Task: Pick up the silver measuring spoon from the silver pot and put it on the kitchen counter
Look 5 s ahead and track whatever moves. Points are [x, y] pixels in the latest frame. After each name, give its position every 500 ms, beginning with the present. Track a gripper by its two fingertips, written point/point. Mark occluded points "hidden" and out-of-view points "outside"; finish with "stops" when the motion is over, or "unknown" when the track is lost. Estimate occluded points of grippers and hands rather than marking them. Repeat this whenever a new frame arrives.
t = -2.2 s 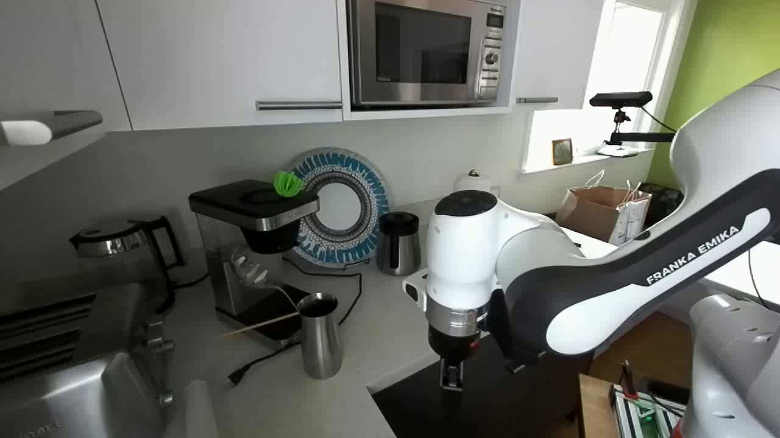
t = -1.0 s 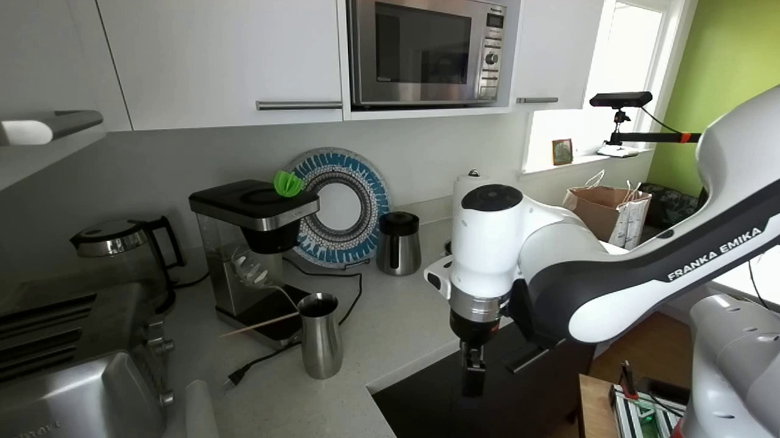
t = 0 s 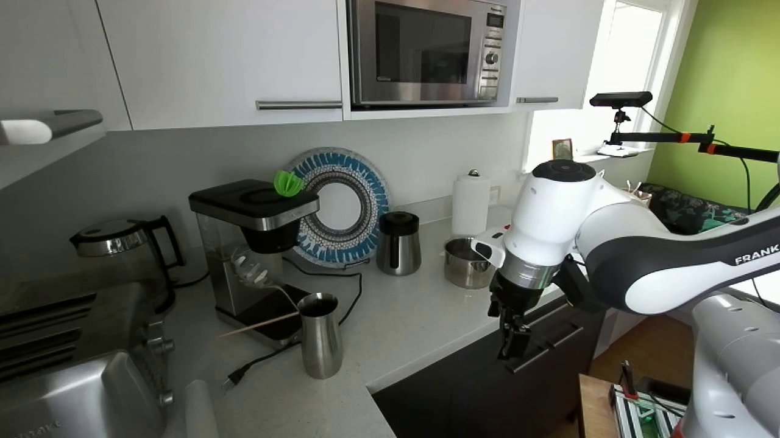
gripper: [492, 317]/[501, 356] [497, 278]/[504, 308] [513, 265]/[519, 290] [513, 265]/[519, 290] [515, 254]/[515, 278] [526, 238]/[518, 258] [524, 237]/[516, 256] [510, 222]/[497, 238] [486, 228]/[480, 243] [489, 234]/[483, 248] [481, 237]/[477, 251]

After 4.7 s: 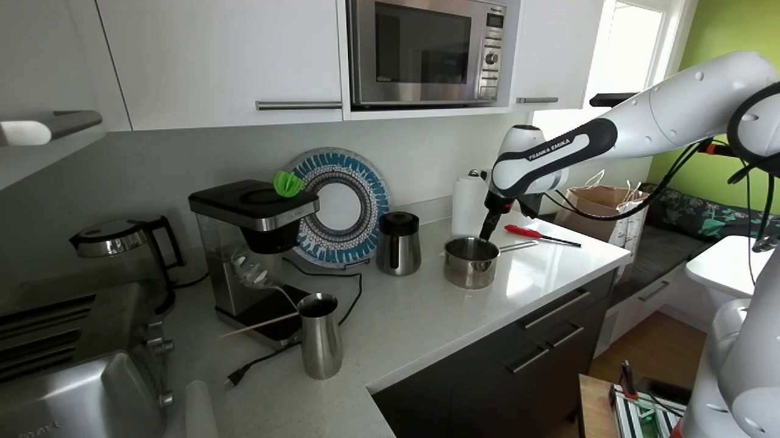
silver measuring spoon: hidden hidden hidden hidden hidden hidden hidden hidden [487, 241] [475, 233] [465, 227]
gripper: [488, 233]/[482, 247] [477, 242]/[475, 257] [473, 254]/[478, 269] [473, 251]/[478, 266] [470, 263]/[472, 278] [470, 271]/[469, 284] [469, 270]/[469, 275] [475, 269]/[474, 271] [485, 242]/[485, 244] [466, 231]/[466, 233] [462, 231]/[462, 233]

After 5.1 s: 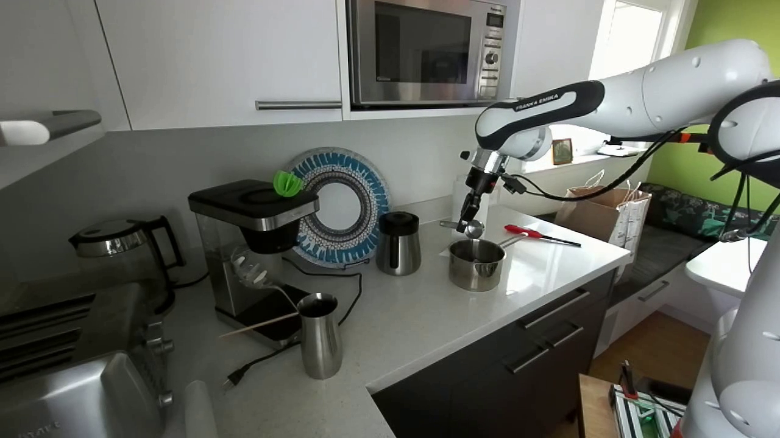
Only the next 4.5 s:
silver measuring spoon: [464, 227] [429, 251] [415, 264] [390, 289] [375, 296] [371, 299] [379, 302] stops
gripper: [460, 232]/[460, 233] [421, 256]/[421, 258] [415, 265]/[416, 267] [383, 298]/[383, 300] [369, 301]/[369, 303] [364, 302]/[364, 304] [373, 282]/[370, 291] [376, 264]/[369, 278] [425, 265]/[418, 281] unknown

